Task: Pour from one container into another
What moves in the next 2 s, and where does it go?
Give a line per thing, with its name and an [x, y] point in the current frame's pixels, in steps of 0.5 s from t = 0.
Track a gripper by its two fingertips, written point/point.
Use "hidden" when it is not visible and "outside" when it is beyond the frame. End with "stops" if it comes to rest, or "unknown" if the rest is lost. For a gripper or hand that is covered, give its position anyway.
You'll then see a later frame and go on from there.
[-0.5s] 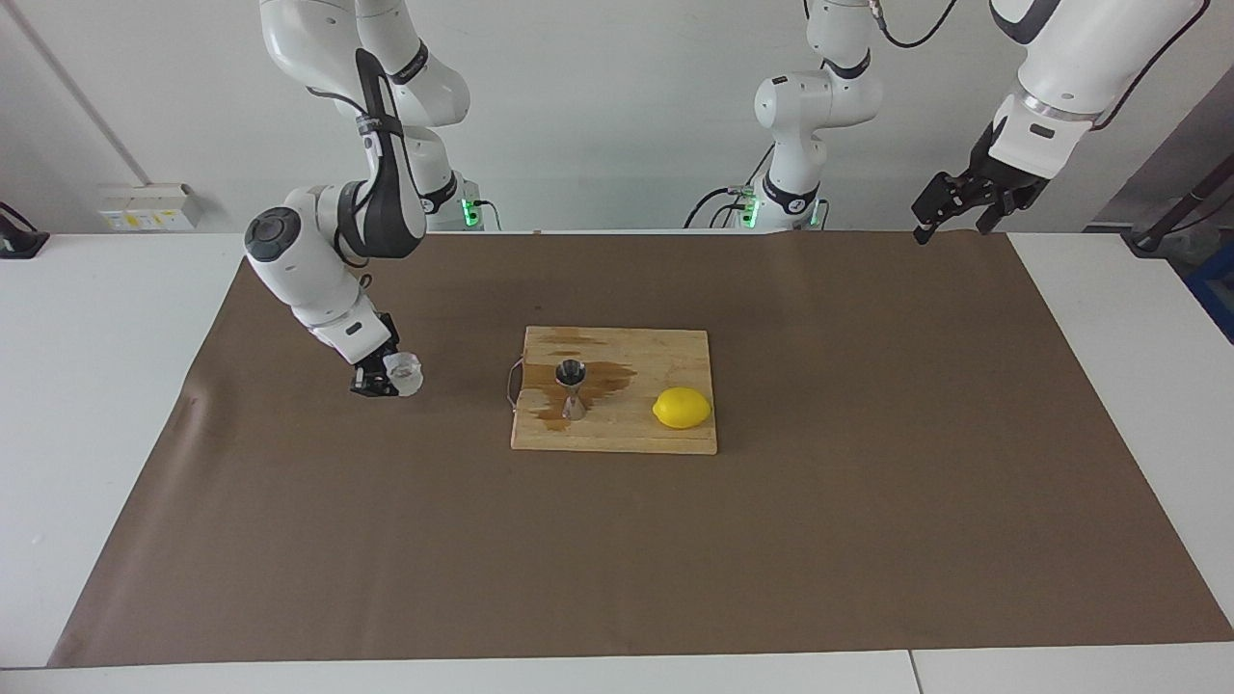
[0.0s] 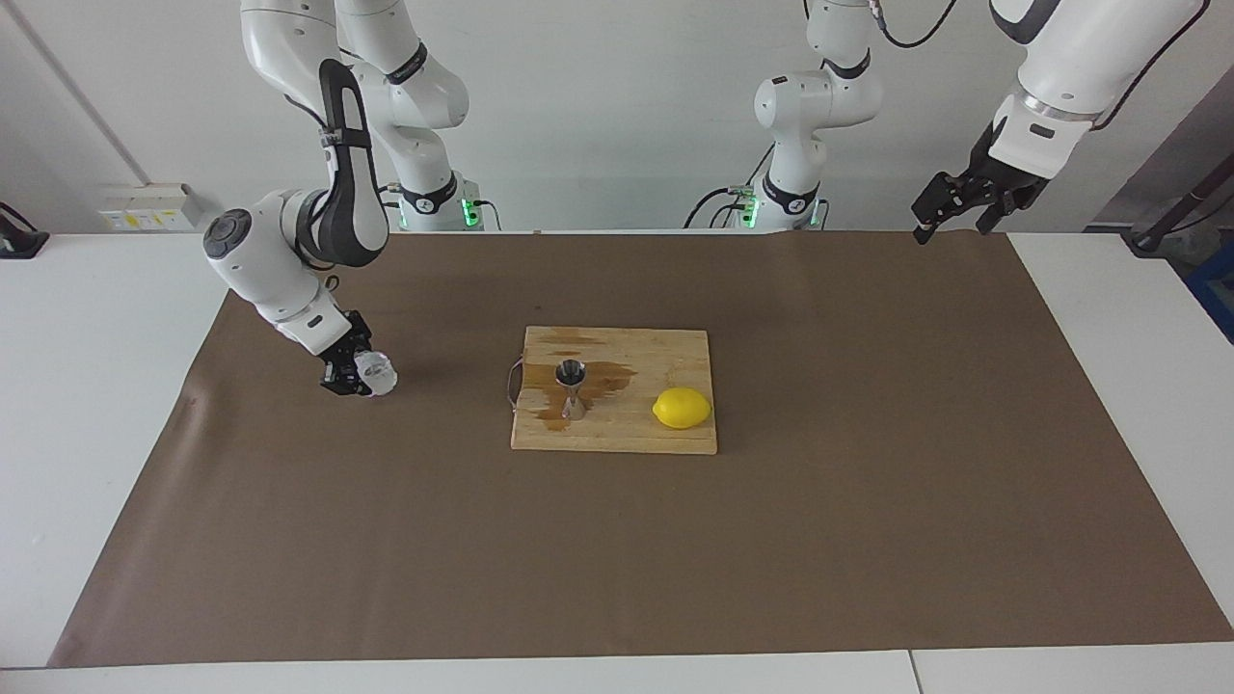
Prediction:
robot's right gripper: [368, 392]/[375, 366] [333, 401]/[357, 357] [298, 393]/[356, 358] [303, 335]/[370, 332] [277, 261]/[348, 265]

